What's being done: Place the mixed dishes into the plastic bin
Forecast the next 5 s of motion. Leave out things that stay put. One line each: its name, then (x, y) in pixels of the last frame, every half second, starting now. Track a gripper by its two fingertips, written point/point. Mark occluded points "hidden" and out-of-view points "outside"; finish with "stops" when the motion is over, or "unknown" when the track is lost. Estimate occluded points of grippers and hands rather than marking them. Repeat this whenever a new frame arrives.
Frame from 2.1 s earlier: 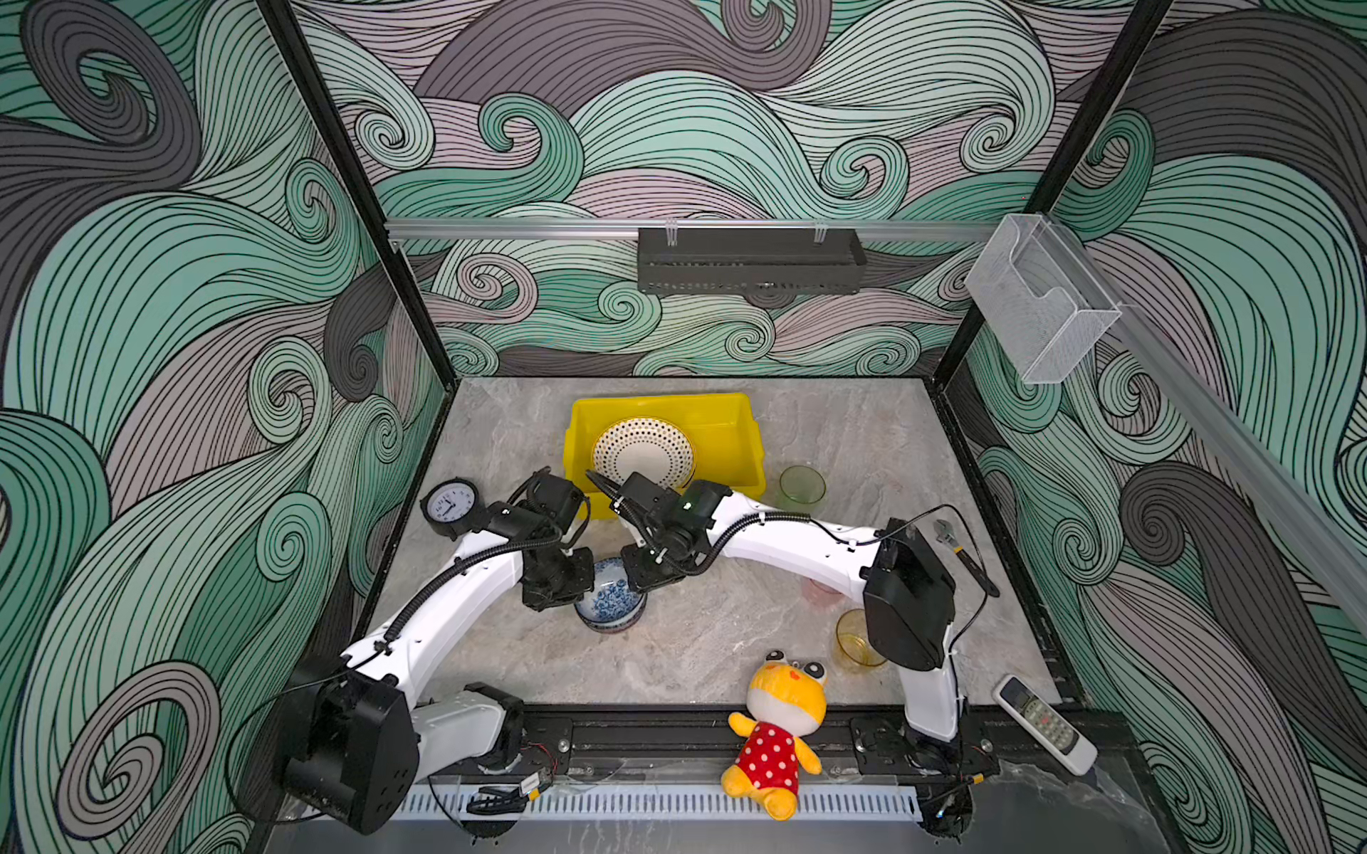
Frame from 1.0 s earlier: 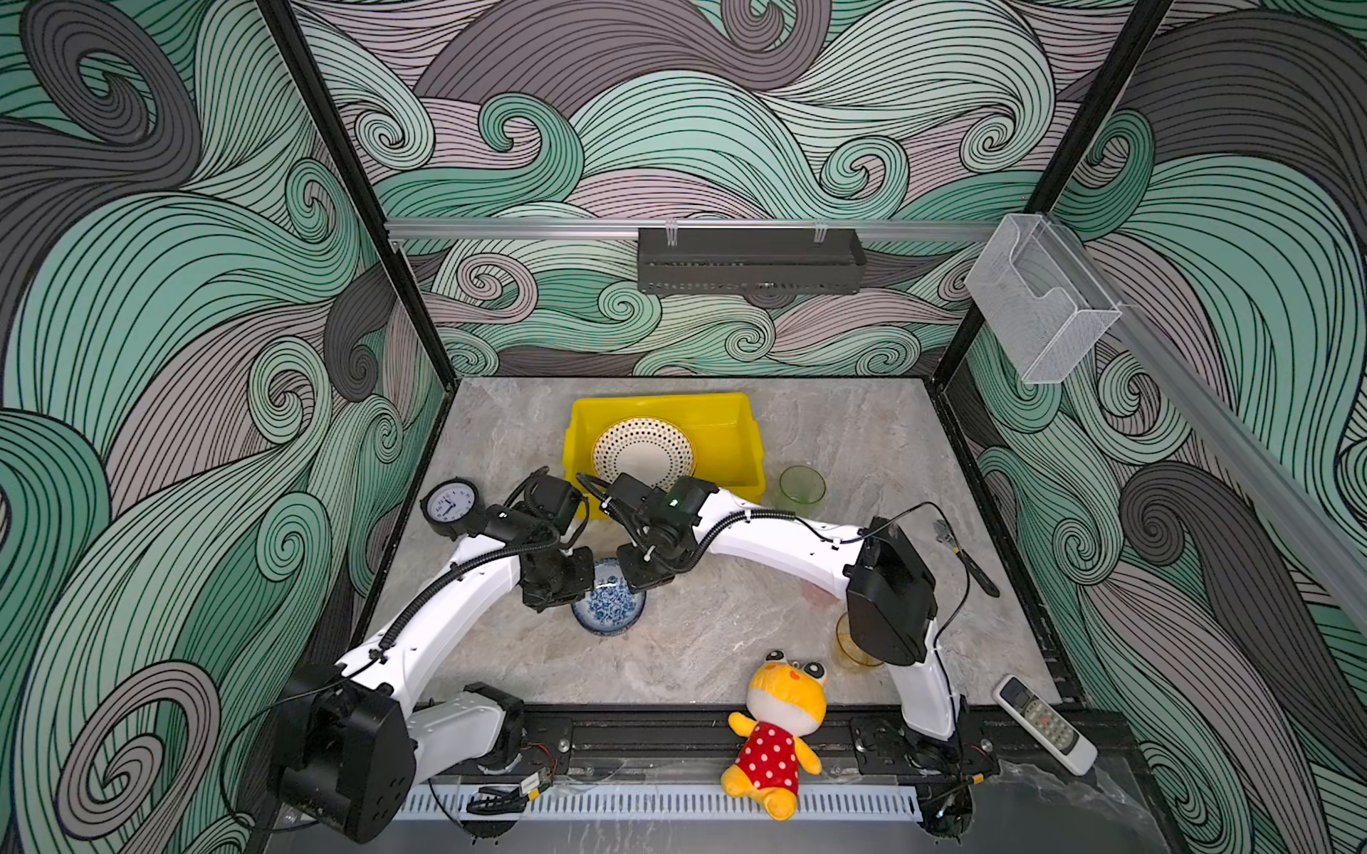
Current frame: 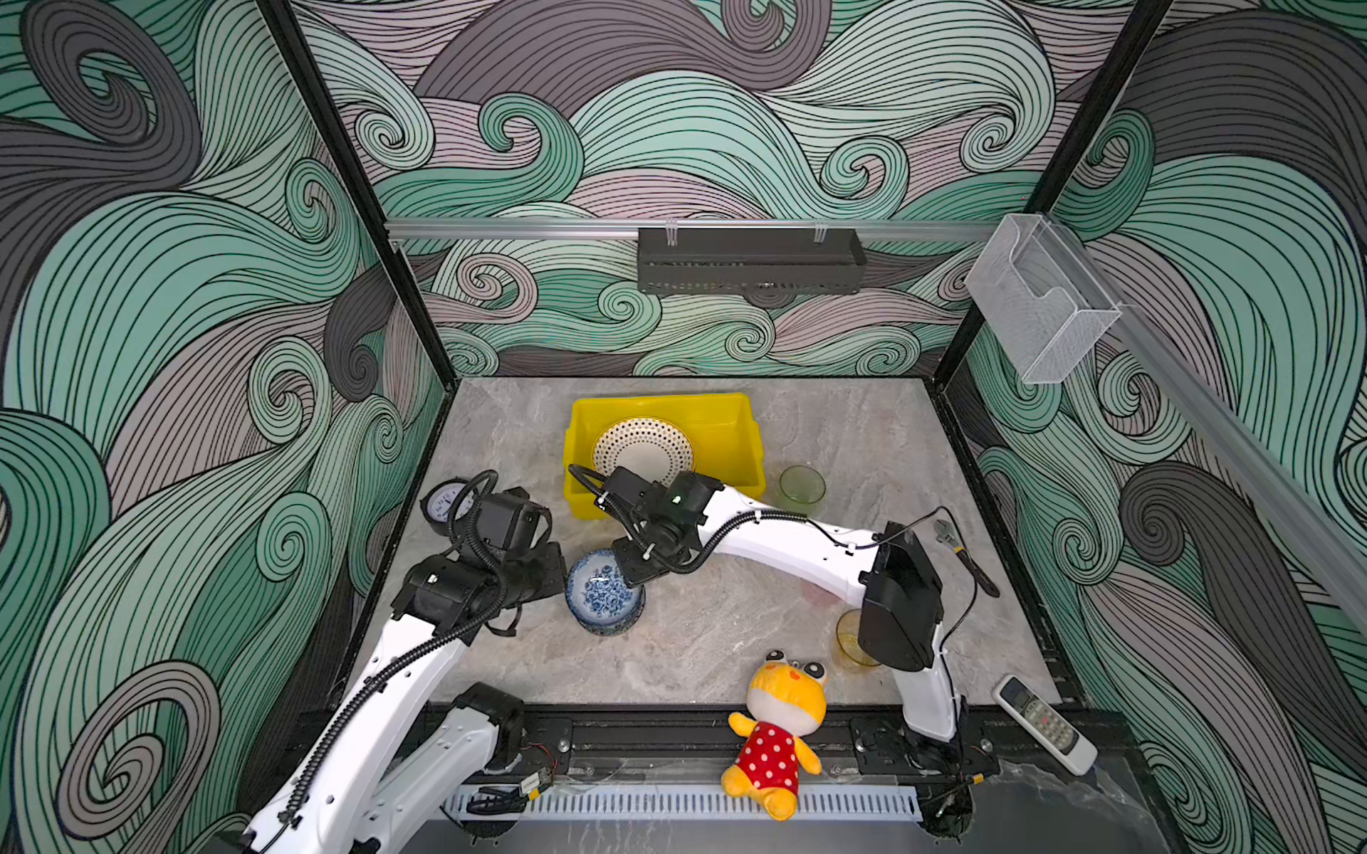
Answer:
blue and white patterned bowl: (602, 587) (616, 545) (630, 504) (649, 455) (647, 440) stops
robot's left gripper: (553, 570)/(557, 569) (537, 546)/(543, 544) (540, 539)/(547, 537) (542, 531)/(551, 529) (546, 519)/(555, 517) stops
robot's right gripper: (636, 572)/(637, 572) (644, 545)/(645, 544) (665, 496)/(666, 495) (683, 451)/(684, 451) (679, 437)/(680, 437) (684, 436)/(685, 436) (683, 442)/(684, 442) (681, 446)/(682, 447) stops

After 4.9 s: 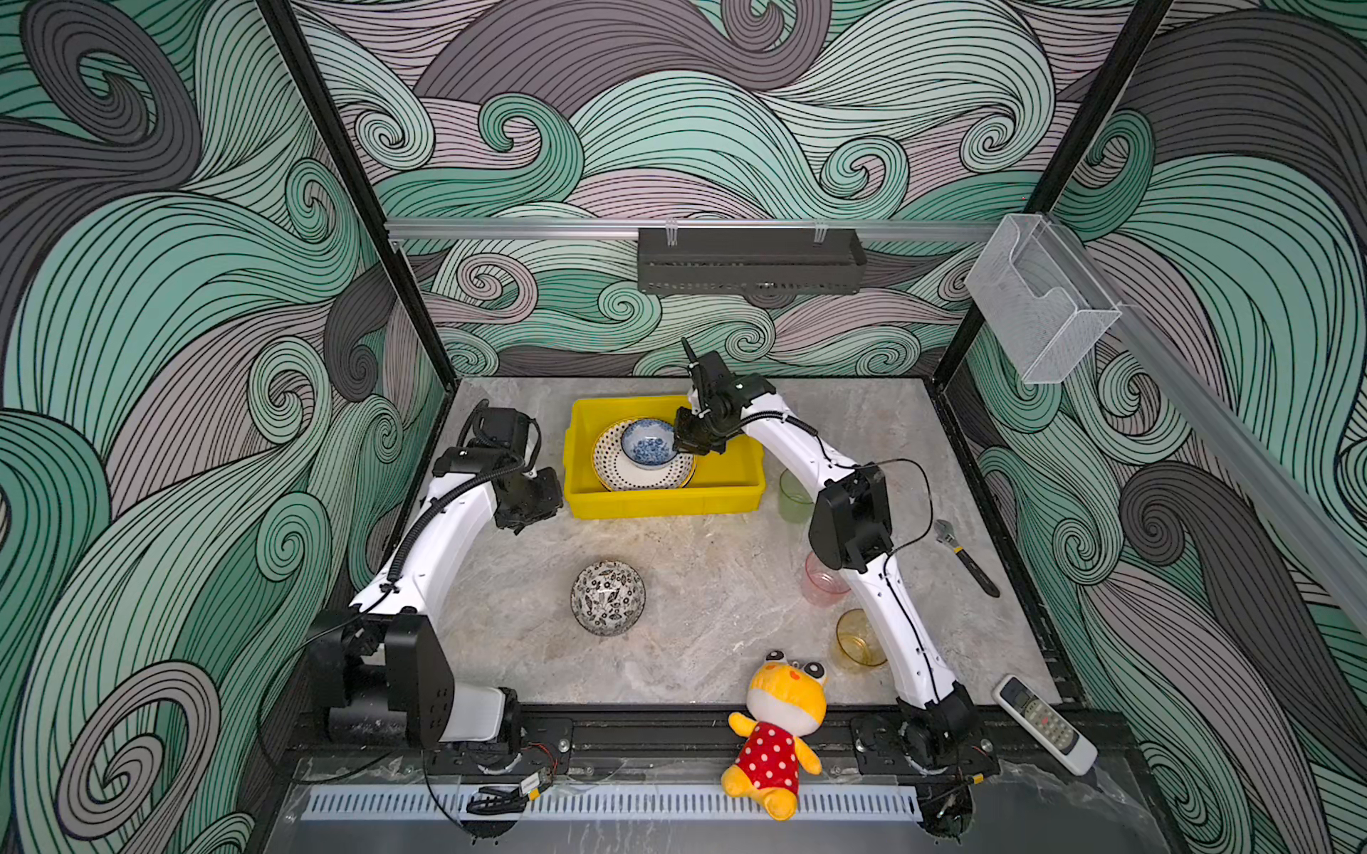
robot's left gripper: (547, 511)/(555, 508) (553, 515)/(562, 512) (558, 531)/(569, 527) (570, 561)/(583, 557) (570, 580)/(582, 577) (571, 589)/(579, 587) (573, 591)/(577, 590) (573, 598)/(576, 597) stops
robot's right gripper: (674, 446)/(680, 448) (667, 440)/(680, 444) (662, 422)/(680, 426) (663, 451)/(682, 453) (665, 470)/(684, 471) (656, 493)/(674, 492) (649, 505)/(667, 504) (645, 522)/(663, 519) (636, 550)/(658, 545) (637, 571)/(660, 564) (635, 590)/(658, 583)

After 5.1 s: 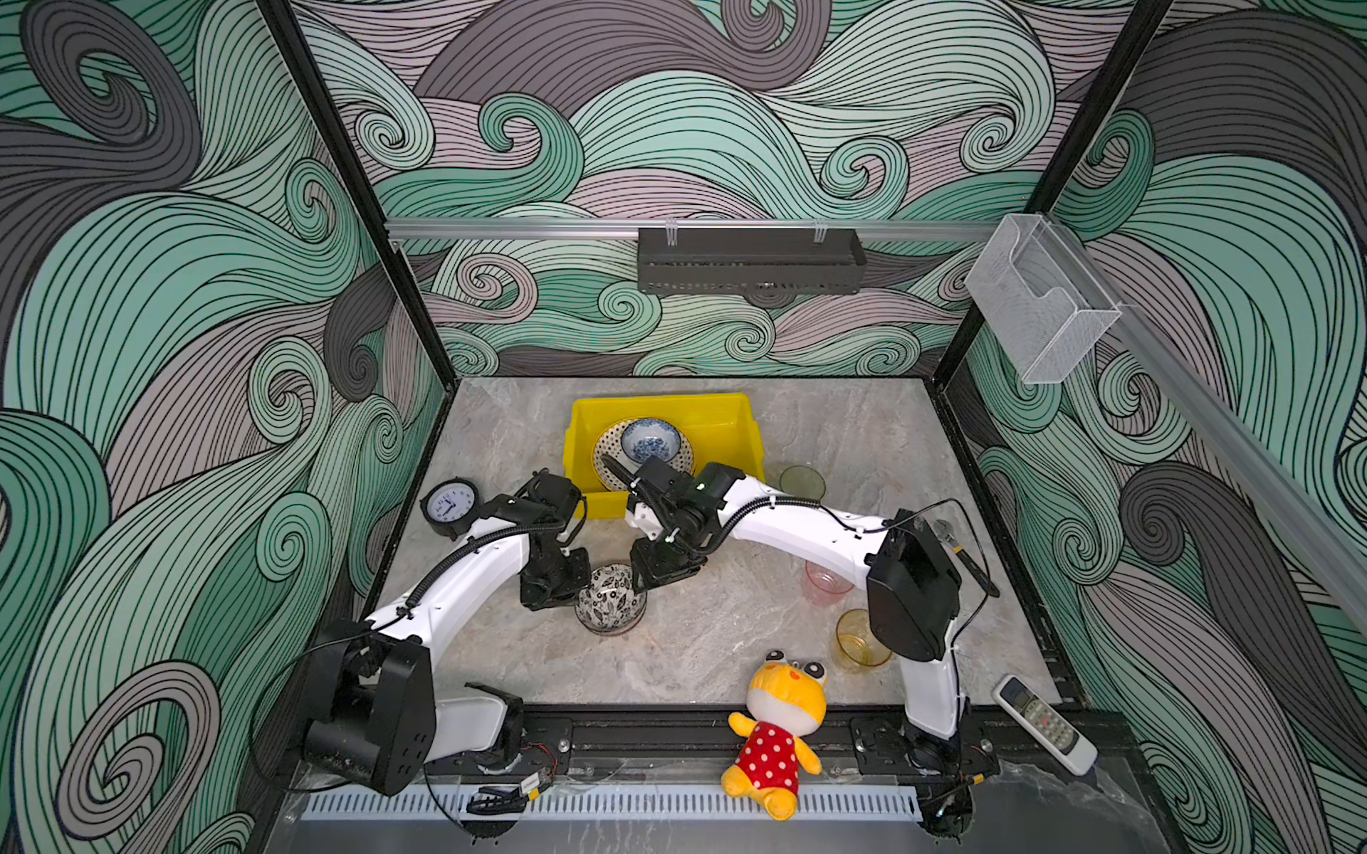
black and white floral bowl: (609, 596) (609, 596) (611, 596) (611, 596) (612, 599) (613, 600) (613, 600) (613, 587) (615, 575) (624, 550) (636, 524)
robot's left gripper: (576, 604)/(578, 603) (576, 603)/(578, 603) (577, 603)/(579, 603) (577, 604)/(579, 604) (578, 606)/(581, 605) (574, 603)/(583, 600) (566, 577)/(578, 574) (554, 564)/(566, 560) (550, 554)/(563, 551) (547, 546)/(559, 543) (546, 540)/(558, 536)
robot's right gripper: (635, 591)/(658, 584) (633, 591)/(650, 586) (633, 590)/(648, 586) (639, 592)/(646, 590) (642, 589)/(645, 588) (641, 590)/(643, 590) (642, 589)/(644, 589) (643, 576)/(645, 576) (643, 564)/(645, 563) (654, 538)/(656, 537) (667, 515)/(669, 514)

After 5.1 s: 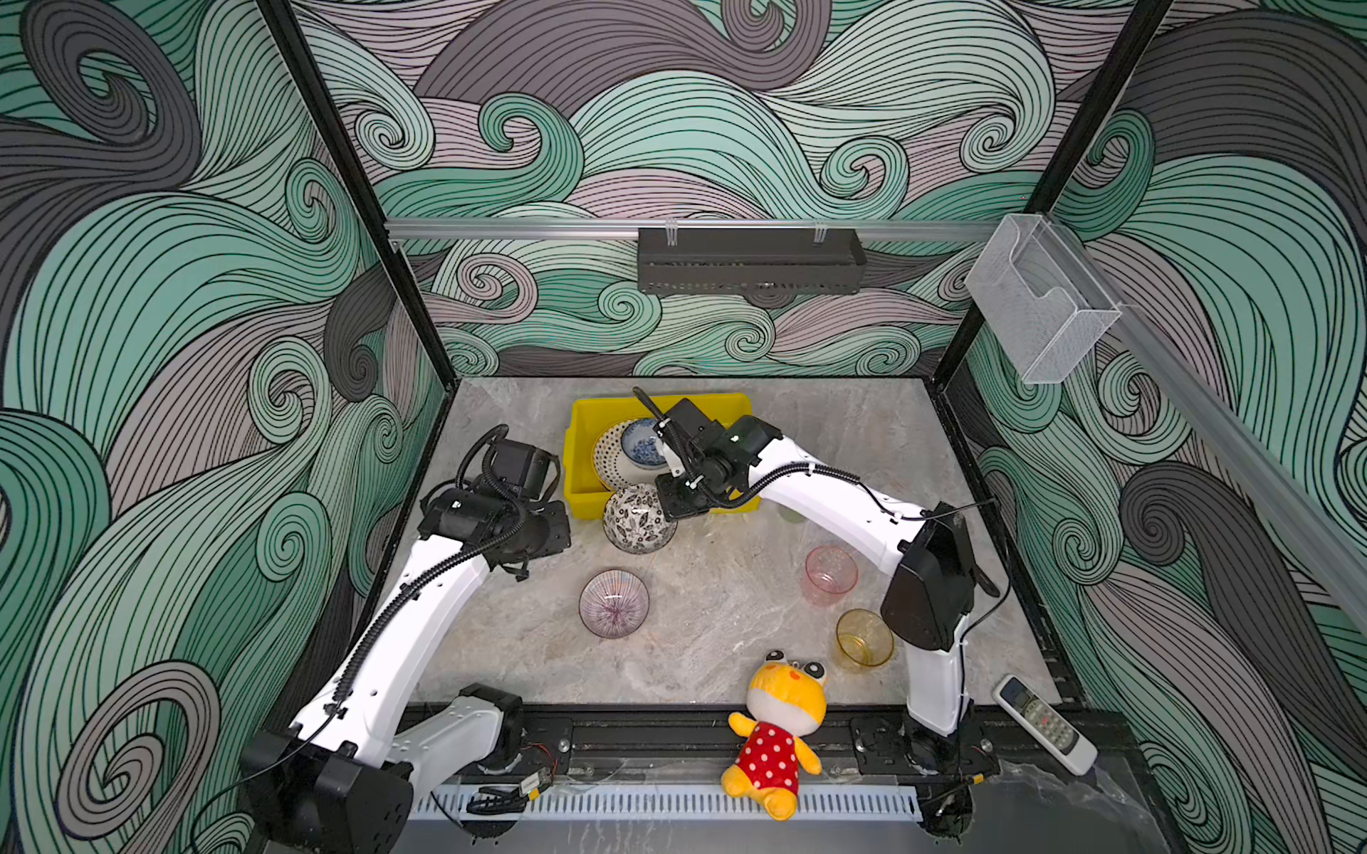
black and white floral bowl: (639, 519) (644, 489) (654, 463) (659, 449) (665, 438) stops
robot's left gripper: (545, 539)/(558, 535) (544, 529)/(556, 526) (545, 516)/(557, 512) (546, 512)/(558, 508) (547, 509)/(559, 505) (550, 506)/(561, 502) stops
robot's right gripper: (669, 510)/(671, 510) (673, 481)/(675, 481) (684, 460)/(686, 460) (688, 450)/(690, 450) (696, 437)/(697, 437) (692, 434)/(694, 435) (689, 434)/(691, 434) (684, 435)/(686, 436) stops

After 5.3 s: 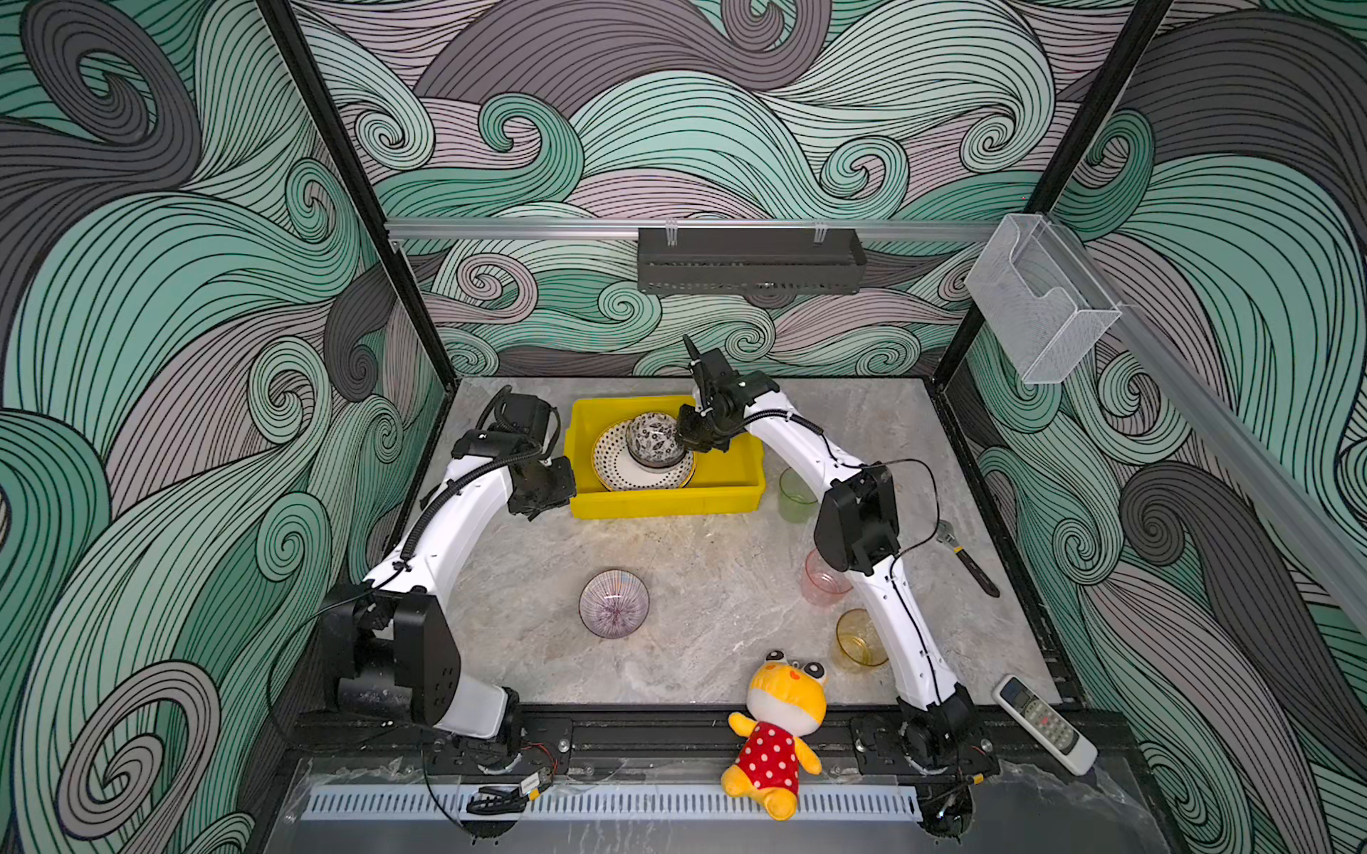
robot's left gripper: (555, 501)/(567, 497) (555, 501)/(566, 498) (555, 501)/(566, 497) (555, 502)/(567, 498) (555, 501)/(567, 497) (557, 503)/(568, 499) (558, 506)/(570, 502) (566, 524)/(579, 519) (564, 557)/(580, 550) (572, 582)/(591, 576) (571, 607)/(591, 601)

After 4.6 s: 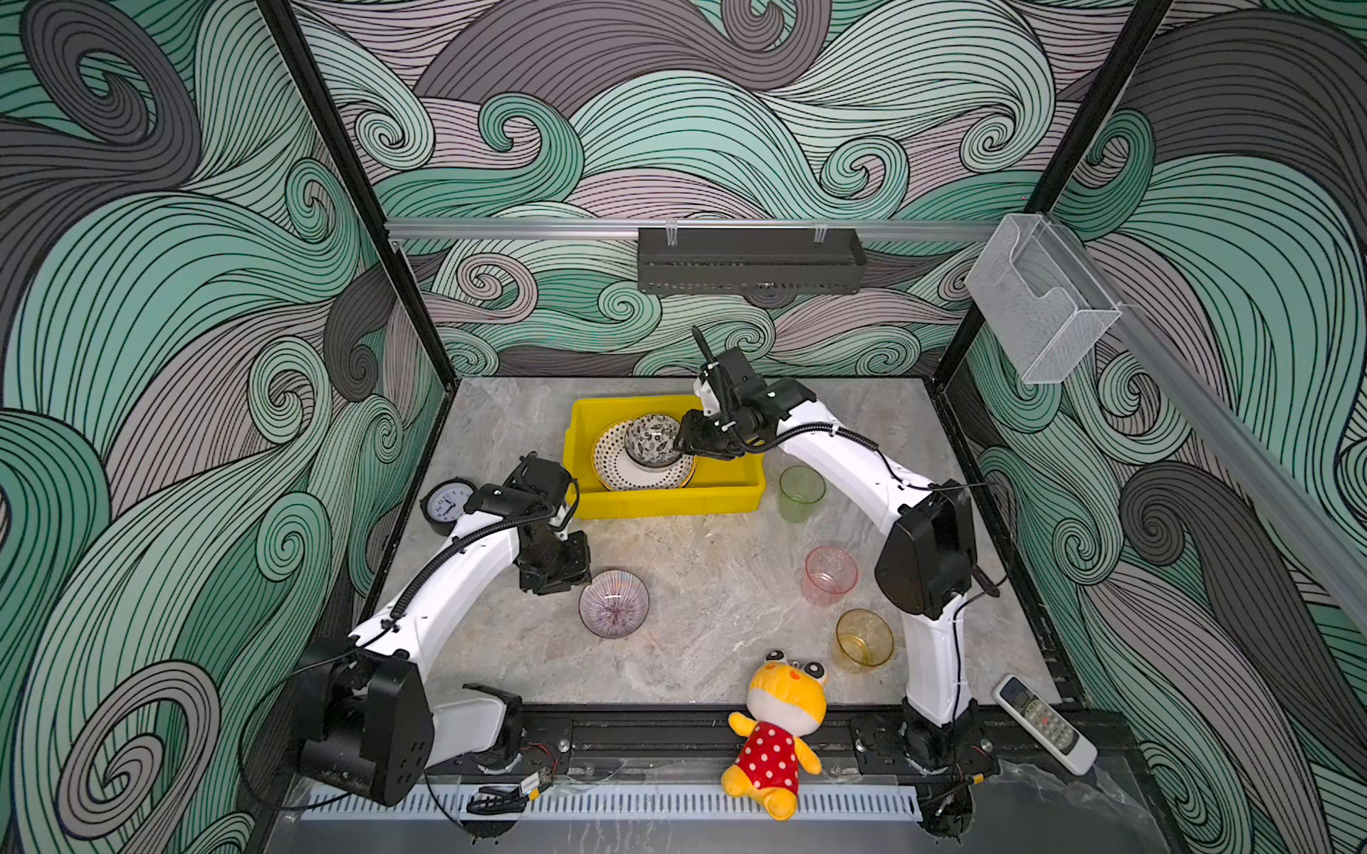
purple striped bowl: (613, 602) (613, 602) (613, 602) (615, 600) (617, 598) (616, 585) (615, 571) (617, 563) (617, 555) stops
robot's left gripper: (572, 588)/(591, 582) (572, 609)/(592, 603) (579, 614)/(594, 609) (584, 614)/(591, 611) (587, 612)/(588, 612) (585, 599)/(586, 598) (585, 582)/(586, 582) (586, 574)/(587, 574) (587, 566)/(588, 565) stops
robot's right gripper: (674, 446)/(696, 449) (684, 457)/(706, 460) (684, 470)/(706, 473) (674, 481)/(696, 483) (668, 493)/(690, 493) (660, 504)/(683, 502) (651, 520)/(674, 516) (641, 534)/(663, 528) (636, 546)/(655, 541) stops

